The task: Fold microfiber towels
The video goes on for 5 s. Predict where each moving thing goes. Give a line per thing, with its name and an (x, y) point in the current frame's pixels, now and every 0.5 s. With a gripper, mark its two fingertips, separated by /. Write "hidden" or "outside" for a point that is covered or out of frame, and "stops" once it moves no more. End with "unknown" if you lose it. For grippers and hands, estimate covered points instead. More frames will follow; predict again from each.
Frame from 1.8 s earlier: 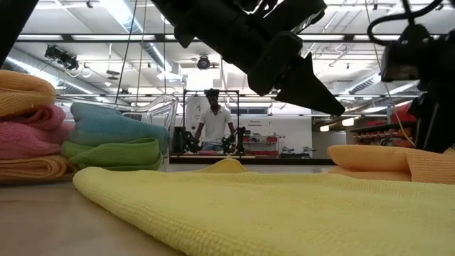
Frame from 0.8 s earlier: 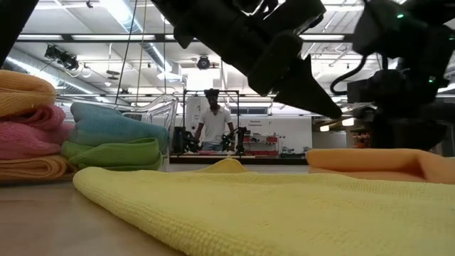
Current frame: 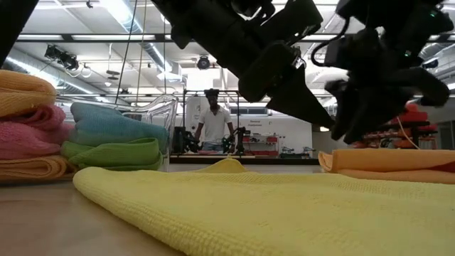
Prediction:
orange microfiber towel: (395, 166) (395, 168) (395, 167) (395, 168) (395, 167) (395, 167) (396, 167) (404, 158) (410, 148) (411, 146) (411, 150)
robot's left gripper: (331, 123)/(332, 123) (327, 127)/(328, 128) (324, 131)/(324, 131) (321, 134)/(321, 135) (322, 133)/(323, 133) (322, 133)/(322, 133) (323, 132)/(323, 132) (362, 123)/(363, 123) (386, 151)/(388, 152) (373, 180)/(374, 181) (367, 186)/(368, 187)
robot's right gripper: (347, 142)/(334, 138) (373, 171)/(361, 166) (376, 156)/(364, 153) (420, 170)/(403, 166) (420, 146)/(397, 143) (407, 194)/(389, 182) (403, 189)/(401, 188) outside outside (437, 107)/(435, 108) (393, 145)/(392, 145)

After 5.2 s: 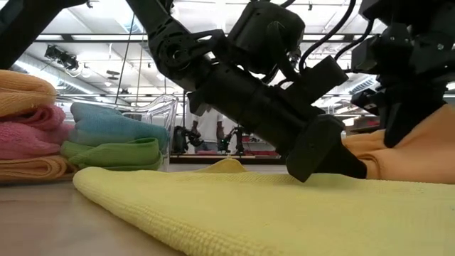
orange microfiber towel: (411, 151) (409, 166) (409, 160) (409, 163) (409, 165) (409, 166) (409, 168) (407, 167) (402, 161) (402, 151) (390, 143)
robot's left gripper: (365, 189)/(366, 189) (363, 191)/(364, 193) (362, 192)/(364, 194) (363, 193)/(363, 194) (363, 193)/(363, 194) (363, 193)/(364, 194) (363, 193)/(364, 194) (345, 184)/(345, 184) (319, 154)/(322, 154) (326, 122)/(340, 113) (339, 121)/(363, 100)
robot's right gripper: (387, 146)/(385, 146) (386, 175)/(381, 174) (379, 127)/(366, 131) (374, 125)/(363, 131) (379, 171)/(371, 172) (370, 152)/(361, 156) (384, 179)/(374, 180) (390, 181)/(388, 181) (375, 163)/(374, 163) (381, 140)/(379, 140) (365, 128)/(364, 128)

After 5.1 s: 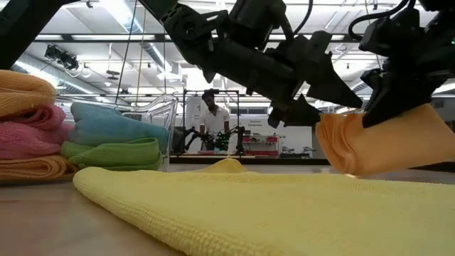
orange microfiber towel: (387, 141) (382, 135) (377, 134) (349, 141) (268, 97) (190, 71) (131, 71) (110, 83) (110, 106) stops
robot's left gripper: (338, 124)/(362, 103) (337, 127)/(356, 112) (345, 121)/(347, 120) (328, 122)/(329, 121) (272, 88)/(272, 87) (163, 31)/(163, 28) (135, 42)/(135, 40) (113, 83)/(112, 82) (128, 108)/(126, 107) (129, 113)/(118, 107) (135, 81)/(128, 71)
robot's right gripper: (363, 126)/(362, 126) (357, 120)/(356, 120) (356, 116)/(355, 116) (366, 84)/(356, 89) (374, 81)/(365, 84) (374, 80)/(365, 83) (378, 81)/(368, 83) (372, 78)/(363, 80) stops

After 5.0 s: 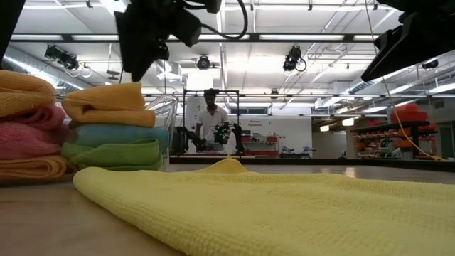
robot's left gripper: (135, 81)/(128, 71) (112, 119)/(102, 117) (113, 135)/(105, 134) (120, 105)/(114, 102) (125, 96)/(120, 93) (179, 49)/(177, 42) (189, 45)/(187, 38) (238, 15)/(238, 6) (257, 33)/(258, 24) (257, 51)/(258, 44) (261, 65)/(261, 57)
robot's right gripper: (372, 77)/(364, 80) (373, 76)/(364, 79) (373, 76)/(364, 79) (373, 75)/(364, 79) (372, 75)/(364, 78) (373, 75)/(364, 78) (373, 75)/(364, 78) (373, 75)/(364, 78) (372, 75)/(363, 78) (374, 76)/(365, 79) (383, 83)/(371, 87)

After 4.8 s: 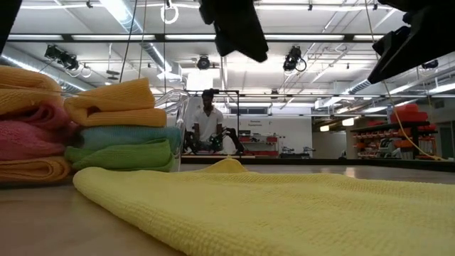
robot's left gripper: (261, 60)/(262, 52) (262, 64)/(263, 55) (263, 69)/(264, 62) (263, 69)/(264, 61) (263, 69)/(264, 61) (263, 69)/(263, 62) (272, 67)/(273, 59) (279, 79)/(280, 71) (275, 119)/(276, 115) (252, 155)/(254, 151) (224, 175)/(223, 175)
robot's right gripper: (383, 76)/(371, 81) (382, 98)/(370, 100) (381, 111)/(369, 111) (380, 110)/(368, 111) (380, 110)/(368, 111) (380, 110)/(368, 111) (380, 110)/(368, 111) (380, 109)/(368, 110) (378, 106)/(366, 107) (366, 100)/(355, 102) (364, 102)/(353, 103)

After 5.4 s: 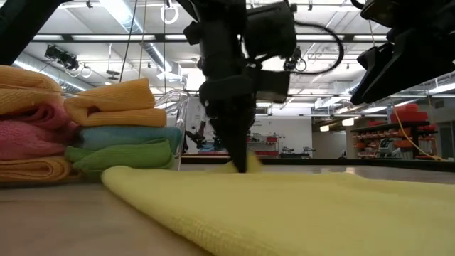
yellow microfiber towel: (303, 207) (337, 195) (349, 189) (354, 186) (354, 186) (354, 186) (355, 186) (359, 189) (364, 190) (367, 191) (368, 191)
robot's left gripper: (240, 173)/(240, 173) (299, 145)/(299, 145) (314, 162)/(313, 164) (303, 133)/(300, 143) (306, 124)/(299, 133) (302, 126)/(297, 133) (301, 126)/(297, 133) (305, 125)/(302, 130) (306, 123)/(301, 128) (284, 124)/(277, 130) (300, 129)/(285, 135)
robot's right gripper: (364, 102)/(353, 103) (370, 95)/(358, 96) (377, 85)/(366, 88) (379, 87)/(367, 90) outside outside outside outside outside outside outside

